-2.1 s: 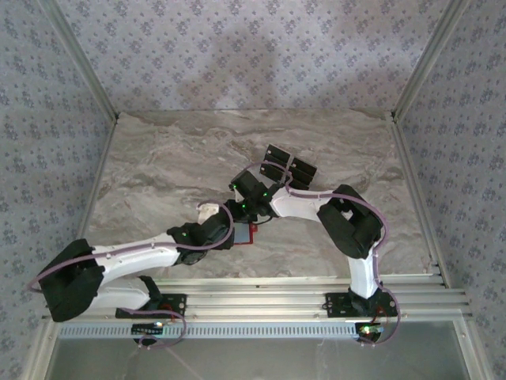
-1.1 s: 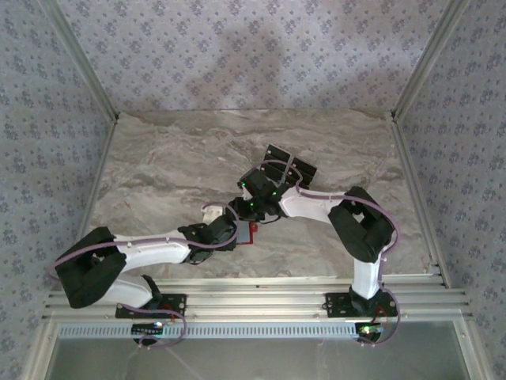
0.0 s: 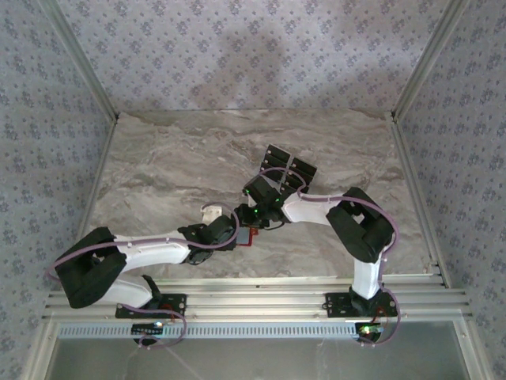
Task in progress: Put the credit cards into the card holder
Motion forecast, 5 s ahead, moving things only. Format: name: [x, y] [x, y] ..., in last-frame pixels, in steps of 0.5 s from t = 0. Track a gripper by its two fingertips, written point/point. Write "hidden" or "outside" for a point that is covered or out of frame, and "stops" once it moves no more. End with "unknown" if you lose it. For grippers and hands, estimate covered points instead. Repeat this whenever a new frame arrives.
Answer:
robot's left gripper: [201, 231]/[229, 233] [198, 226]/[226, 227] [188, 223]/[217, 222] [190, 224]/[218, 222] [180, 230]/[208, 226] [193, 237]/[220, 238] stops
robot's right gripper: [233, 223]/[244, 224] [228, 222]/[239, 223] [221, 222]/[231, 224] [222, 222]/[232, 224] [219, 224]/[230, 225] [219, 224]/[230, 225] [219, 224]/[230, 225] [219, 224]/[230, 225] [224, 219]/[235, 220] [228, 226]/[239, 227] [227, 226]/[238, 227]

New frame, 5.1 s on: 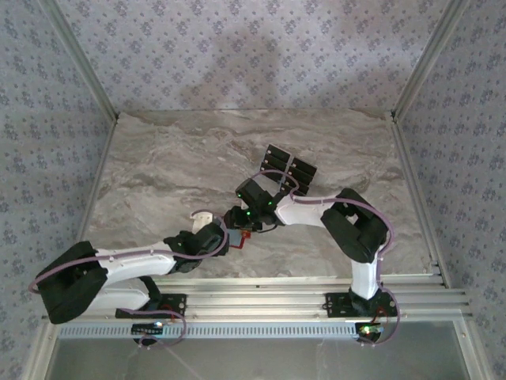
red card holder: [222, 230] [222, 230] [218, 230] [216, 230] [219, 230] [231, 232] [246, 233] stops
black credit card: hidden [210, 226] [206, 227] hidden hidden [221, 234] [235, 233] [236, 232] [236, 232] hidden hidden
robot's left gripper: [195, 235]/[222, 236] [189, 228]/[217, 228] [186, 227]/[215, 226] [185, 226]/[213, 224] [182, 232]/[211, 229] [184, 231]/[213, 229] [200, 225]/[228, 225] [210, 224]/[238, 226] stops
robot's right gripper: [227, 225]/[238, 227] [222, 222]/[233, 225] [215, 217]/[226, 220] [206, 217]/[217, 220] [200, 219]/[211, 221] [219, 223]/[231, 224] [242, 222]/[253, 224] [244, 212]/[255, 213] [252, 217]/[264, 218] [248, 224]/[260, 224] [247, 224]/[258, 224]

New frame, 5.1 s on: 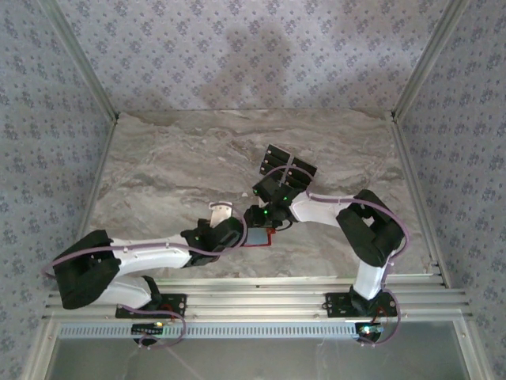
red card holder: [247, 232] [247, 232] [247, 232] [247, 232] [246, 232] [245, 232] [244, 233] [244, 233] [244, 232] [237, 232] [236, 233]
black credit card: hidden hidden [234, 231] [234, 231] hidden hidden hidden hidden [231, 228] [224, 231] [223, 231]
robot's left gripper: [213, 222]/[241, 225] [203, 228]/[232, 229] [215, 237]/[241, 243] [223, 232]/[249, 239] [219, 233]/[246, 238] [217, 234]/[244, 240] [217, 235]/[244, 239] [216, 234]/[243, 239] [201, 225]/[229, 224] [191, 233]/[219, 232] [191, 235]/[219, 234]
robot's right gripper: [247, 224]/[259, 224] [243, 224]/[254, 225] [243, 224]/[254, 225] [242, 224]/[254, 225] [242, 224]/[254, 225] [245, 221]/[257, 223] [248, 226]/[259, 228] [246, 225]/[257, 228] [240, 223]/[251, 225] [229, 220]/[240, 222] [237, 223]/[249, 224]

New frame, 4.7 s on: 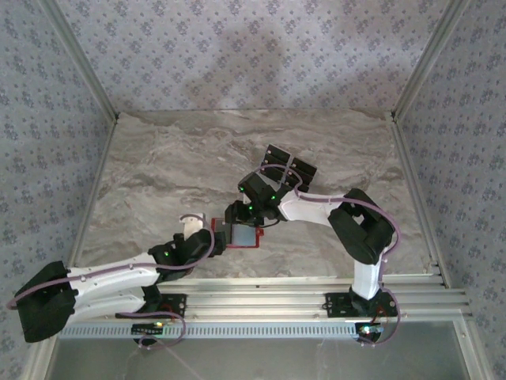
red card holder: [236, 233] [236, 233] [249, 228] [252, 227] [255, 226] [256, 226] [255, 225] [252, 224] stops
black credit card: [223, 231] [224, 231] [238, 226] [241, 225] [245, 224] hidden hidden hidden hidden hidden hidden
robot's left gripper: [191, 234]/[219, 233] [192, 234]/[220, 233] [198, 231]/[225, 231] [212, 226]/[239, 228] [217, 225]/[244, 228] [223, 225]/[250, 230] [229, 224]/[255, 231] [225, 226]/[251, 231] stops
robot's right gripper: [228, 220]/[239, 222] [241, 226]/[253, 227] [257, 223]/[268, 224] [264, 219]/[276, 219] [262, 220]/[274, 221] [254, 217]/[265, 218] [252, 216]/[263, 218] [255, 217]/[266, 220] [260, 213]/[271, 217] [259, 213]/[271, 217] [254, 215]/[261, 217]

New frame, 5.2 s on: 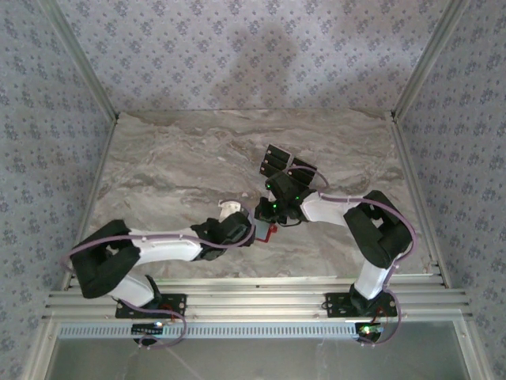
robot's left gripper: [221, 223]/[248, 227] [208, 216]/[237, 218] [210, 219]/[238, 221] [212, 220]/[240, 222] [211, 221]/[239, 223] [209, 222]/[237, 224] [210, 222]/[238, 224] [209, 221]/[237, 222] [206, 222]/[234, 223] [209, 216]/[237, 217] [207, 216]/[235, 217]
robot's right gripper: [256, 216]/[257, 217] [260, 222]/[260, 222] [259, 222]/[266, 222] [260, 220]/[267, 221] [255, 214]/[261, 216] [252, 214]/[255, 215] [246, 214]/[250, 216] [248, 218]/[252, 220] [260, 210]/[268, 212] [284, 179]/[294, 178] [290, 188]/[298, 185]

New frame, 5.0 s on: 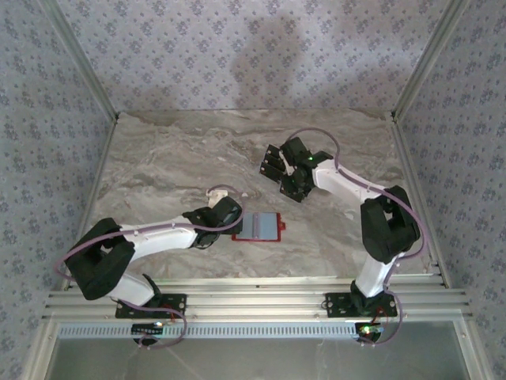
black credit card: [294, 189] [292, 189] [285, 188] [275, 193] [267, 211] [262, 221] [260, 221] [258, 223] [257, 225] stops
robot's right gripper: [290, 188]/[298, 185] [290, 192]/[294, 190] [289, 190]/[290, 190] [277, 178]/[278, 177] [270, 216]/[271, 216] [266, 218]/[267, 218] [264, 220]/[265, 220] [263, 223]/[264, 223] [264, 224]/[264, 224] [262, 228]/[263, 228] [255, 226]/[255, 226]

